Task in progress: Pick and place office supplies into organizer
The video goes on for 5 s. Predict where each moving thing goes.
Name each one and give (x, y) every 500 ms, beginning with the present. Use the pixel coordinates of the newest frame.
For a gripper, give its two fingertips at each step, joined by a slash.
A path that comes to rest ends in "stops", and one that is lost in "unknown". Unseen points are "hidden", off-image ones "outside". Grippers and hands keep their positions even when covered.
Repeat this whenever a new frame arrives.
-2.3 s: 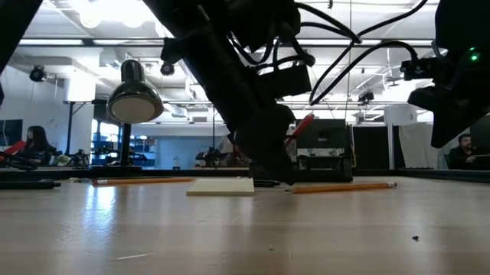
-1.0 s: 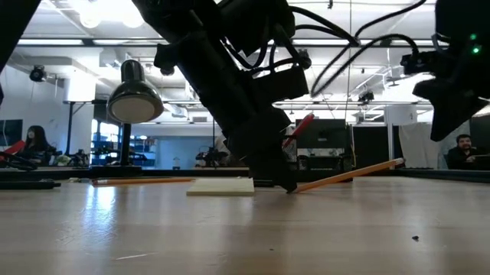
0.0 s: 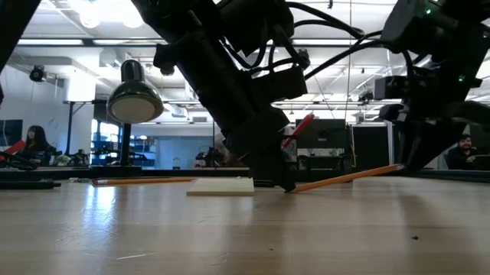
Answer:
orange pencil: (347, 179) (350, 179) (361, 184) (344, 182) (337, 181) (337, 181) (336, 179) (336, 176) stops
robot's left gripper: (293, 190)/(293, 190) (292, 191)/(292, 191) (292, 191)/(292, 191) (309, 160)/(309, 160) (303, 185)/(303, 185) (303, 164)/(303, 164) (301, 180)/(301, 180) (300, 183)/(300, 183) stops
robot's right gripper: (406, 174)/(401, 172) (409, 168)/(399, 165) (411, 165)/(396, 161) (406, 161)/(406, 158) (403, 150)/(404, 149) (401, 149)/(402, 148) (402, 151)/(403, 149) (399, 149)/(400, 147) (384, 161)/(387, 159) (372, 164)/(368, 159) (370, 171)/(365, 167)

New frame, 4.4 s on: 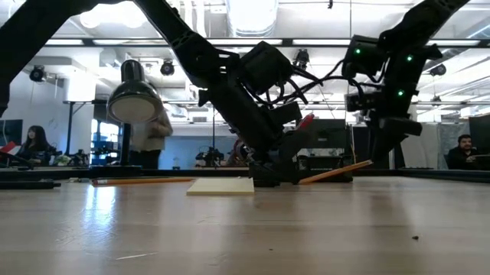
orange pencil: (335, 173) (336, 173) (336, 173) (337, 173) (341, 149) (340, 105) (320, 52) (310, 33) (310, 60) (305, 94) (287, 110)
robot's left gripper: (296, 187)/(296, 187) (297, 185)/(297, 185) (298, 185)/(298, 185) (297, 184)/(297, 184) (309, 131)/(309, 131) (268, 103)/(268, 103) (215, 97)/(215, 97) (182, 103)/(182, 103) (93, 106)/(93, 106) (74, 105)/(74, 105) (80, 108)/(80, 108)
robot's right gripper: (372, 163)/(369, 158) (372, 170)/(366, 166) (373, 171)/(370, 169) (372, 170)/(371, 169) (381, 149)/(381, 149) (398, 109)/(398, 109) (368, 63)/(369, 64) (345, 65)/(345, 65) (335, 53)/(335, 53) (335, 71)/(334, 70) (318, 88)/(317, 88)

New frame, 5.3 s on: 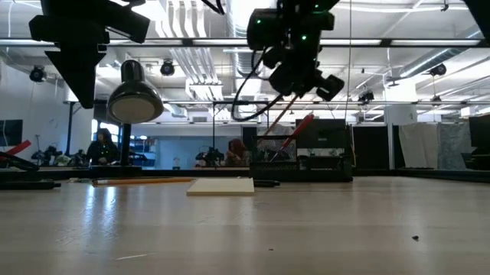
orange pencil: (277, 120) (276, 128) (283, 138) (283, 138) (283, 138) (283, 138) hidden hidden hidden hidden (283, 138)
yellow sticky note pad: (221, 186) (221, 186) (221, 186) (221, 186) (221, 186) (221, 186) (221, 186) (221, 186) (221, 186) (221, 186) (216, 176)
robot's left gripper: (90, 107)/(90, 107) (96, 107)/(96, 107) (106, 105)/(106, 105) (136, 106)/(136, 106) (164, 91)/(164, 91) (158, 95)/(158, 95) (184, 75)/(184, 75) (230, 147)/(230, 147) (200, 184)/(200, 184) (202, 196)/(202, 196) (204, 194)/(204, 194)
robot's right gripper: (300, 96)/(299, 95) (299, 105)/(298, 104) (310, 100)/(302, 94) (311, 75)/(317, 79) (318, 111)/(327, 120) (280, 144)/(289, 152) (273, 167)/(285, 175) (258, 158)/(268, 166) (249, 156)/(258, 163) (252, 183)/(257, 187) (225, 161)/(228, 166)

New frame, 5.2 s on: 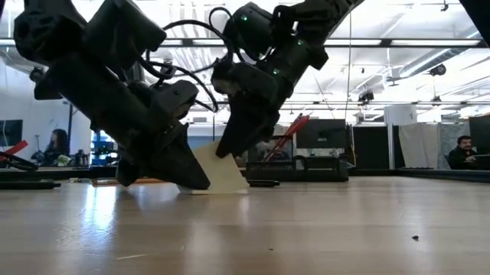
yellow sticky note pad: (213, 169) (213, 166) (266, 144) (337, 116) (329, 126) (322, 151) (321, 155) (322, 161) (324, 167) (327, 173) (327, 173)
robot's left gripper: (205, 194)/(205, 194) (212, 187)/(212, 187) (211, 139)/(211, 139) (196, 149)/(196, 149) (196, 150)/(196, 150) (196, 149)/(196, 149) (196, 149)/(196, 149) (196, 149)/(196, 149) (198, 147)/(198, 147) (228, 129)/(228, 129) (230, 145)/(229, 145)
robot's right gripper: (219, 154)/(221, 158) (228, 173)/(228, 173) (267, 139)/(267, 139) (358, 114)/(358, 114) (338, 123)/(339, 124) (322, 148)/(322, 148) (319, 157)/(320, 158) (330, 153)/(337, 155) (338, 130)/(346, 131) (336, 55)/(341, 66) (403, 66)/(406, 80)

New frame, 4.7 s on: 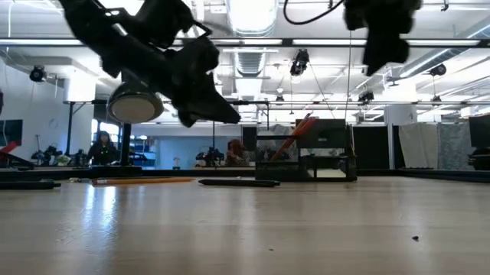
black pen: (238, 183) (238, 183) (238, 183) (231, 183) (238, 159) (262, 138) (289, 119) (288, 125) (283, 133) (279, 146) (275, 153)
robot's left gripper: (240, 120)/(240, 120) (236, 149)/(234, 149) (247, 175)/(244, 177) (232, 193)/(230, 194) (236, 175)/(236, 176) (285, 76)/(285, 76) (295, 106)/(296, 106) (293, 127)/(294, 127) (285, 124)/(287, 123) (284, 116)/(292, 113) (179, 115)/(188, 114)
robot's right gripper: (364, 66)/(366, 76) (418, 76)/(423, 90) (425, 86)/(430, 98) (427, 87)/(430, 99) (420, 87)/(424, 98) (377, 70)/(391, 82) (368, 62)/(383, 74) (372, 66)/(387, 78) stops

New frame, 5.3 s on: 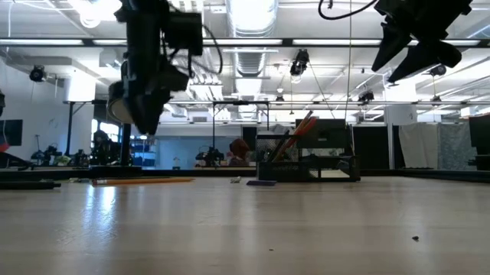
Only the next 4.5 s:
black pen: (134, 178) (134, 178) (134, 178) (134, 178) (135, 177) (171, 143) (241, 145) (292, 182) stops
orange pencil: (143, 181) (143, 181) (143, 181) (143, 181) (144, 181) (151, 182) (160, 184) (164, 184) stops
robot's left gripper: (145, 136)/(152, 137) (117, 163)/(120, 166) (112, 176)/(114, 180) (114, 184)/(116, 187) (114, 187)/(114, 188) (149, 157)/(149, 158) (250, 69)/(251, 69) (279, 101)/(279, 101) (248, 115)/(252, 111) (179, 108)/(187, 104)
robot's right gripper: (374, 72)/(388, 82) (375, 72)/(390, 83) (374, 71)/(389, 83) (373, 71)/(389, 83) (373, 71)/(389, 83) (373, 71)/(389, 83) (374, 72)/(390, 83) (380, 72)/(396, 85) (372, 104)/(368, 112) (322, 147)/(303, 144)

